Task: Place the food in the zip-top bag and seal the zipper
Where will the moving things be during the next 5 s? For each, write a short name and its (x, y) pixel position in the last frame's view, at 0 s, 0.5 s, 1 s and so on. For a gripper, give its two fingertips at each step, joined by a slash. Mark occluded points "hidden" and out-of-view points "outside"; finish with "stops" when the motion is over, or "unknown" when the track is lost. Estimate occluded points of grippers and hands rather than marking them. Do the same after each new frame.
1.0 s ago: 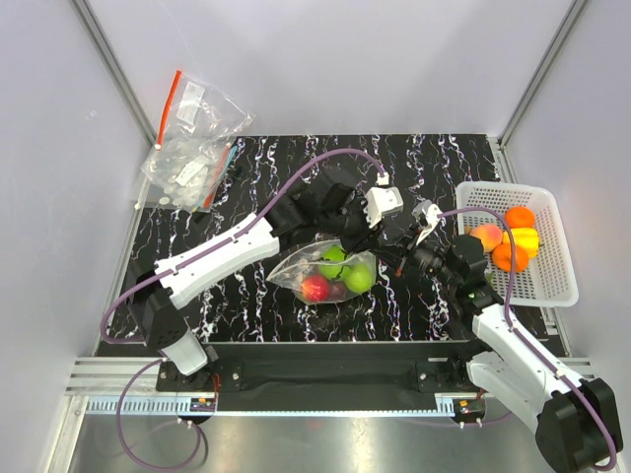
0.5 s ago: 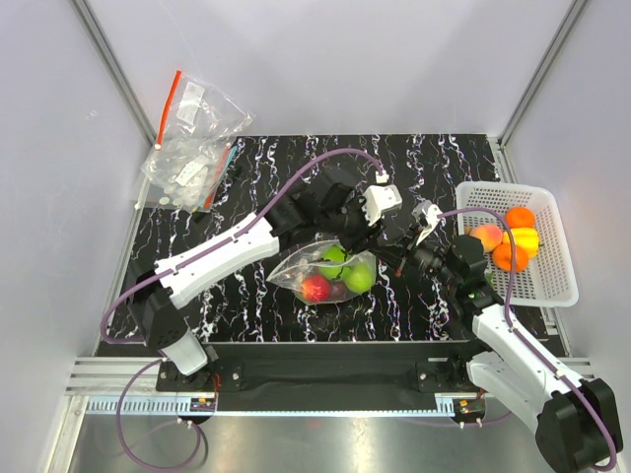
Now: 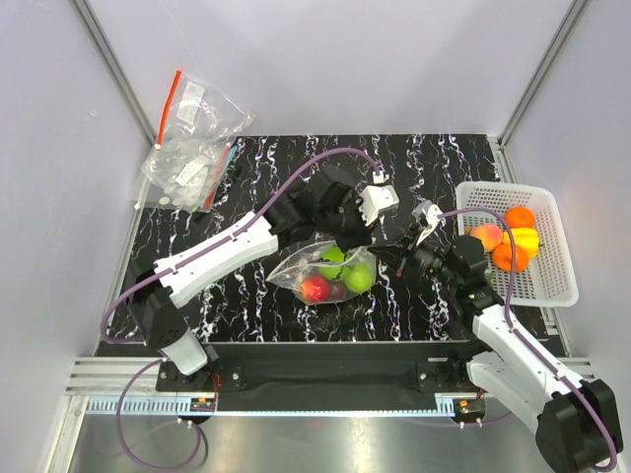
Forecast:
red apple: (315, 288) (316, 288) (320, 289) (322, 288) (321, 291) (321, 296) stops
green apple: (359, 278) (359, 278) (362, 275) (362, 271) (365, 275) (369, 280) (369, 284) stops
green striped toy watermelon: (334, 262) (334, 262) (337, 263) (336, 261) (338, 265) (340, 270) (338, 273) stops
dark purple plum: (337, 290) (337, 290) (342, 288) (343, 285) (344, 289) (347, 295) (345, 298) stops
robot's left gripper: (370, 238)/(371, 241) (371, 240)/(371, 242) (363, 245)/(364, 247) (360, 241)/(360, 243) (363, 240)/(363, 242) (358, 246)/(359, 249) (356, 248)/(357, 250) (354, 237)/(359, 255) (359, 234)/(365, 253) (364, 247)/(364, 247) (362, 251)/(362, 252)
robot's right gripper: (369, 247)/(369, 247) (369, 247)/(369, 247) (374, 247)/(374, 247) (370, 250)/(379, 244) (364, 252)/(375, 237) (362, 253)/(366, 242) (357, 258)/(358, 255) (359, 258)/(359, 258) (359, 259)/(359, 259) (361, 258)/(361, 258) (365, 255)/(366, 254)

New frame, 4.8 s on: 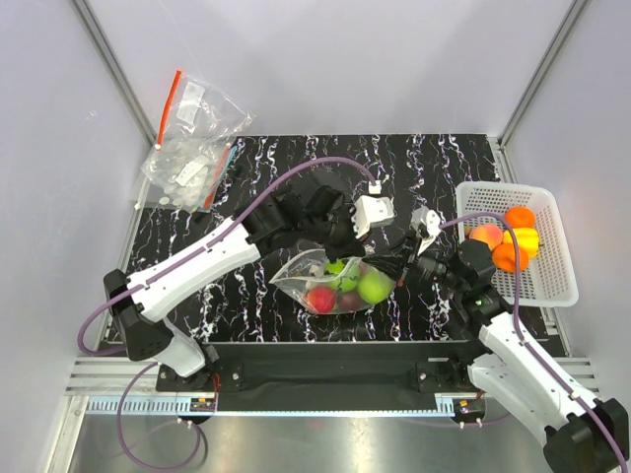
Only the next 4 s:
clear zip-top bag with white dots: (334, 282) (332, 285) (329, 288) (342, 280) (357, 271) (373, 263) (377, 257) (350, 230) (347, 254)
red apple: (321, 299) (321, 302) (320, 305) (329, 298) (341, 289) (354, 280) (358, 274) (327, 245) (323, 267)
green apple: (374, 287) (372, 285) (371, 284) (379, 279) (386, 271) (393, 264) (397, 261) (371, 242) (358, 259)
green striped toy watermelon: (342, 275) (340, 277) (339, 278) (348, 272) (358, 264) (369, 256) (373, 249) (349, 225) (361, 244)
dark purple plum: (348, 300) (348, 300) (348, 301) (357, 296) (366, 290) (375, 283) (379, 279) (349, 254) hidden
robot's left gripper: (364, 250)/(364, 251) (357, 254)/(358, 254) (355, 256)/(355, 257) (357, 252)/(358, 252) (341, 263)/(341, 264) (336, 264)/(336, 264) (332, 266)/(332, 266) (290, 212)/(299, 215) (231, 210)/(268, 217)
robot's right gripper: (364, 256)/(364, 256) (364, 256)/(367, 251) (359, 254)/(359, 254) (371, 242)/(371, 242) (389, 229)/(389, 229) (408, 217)/(408, 217) (420, 213)/(420, 213) (401, 188)/(411, 191) (433, 178)/(465, 191)

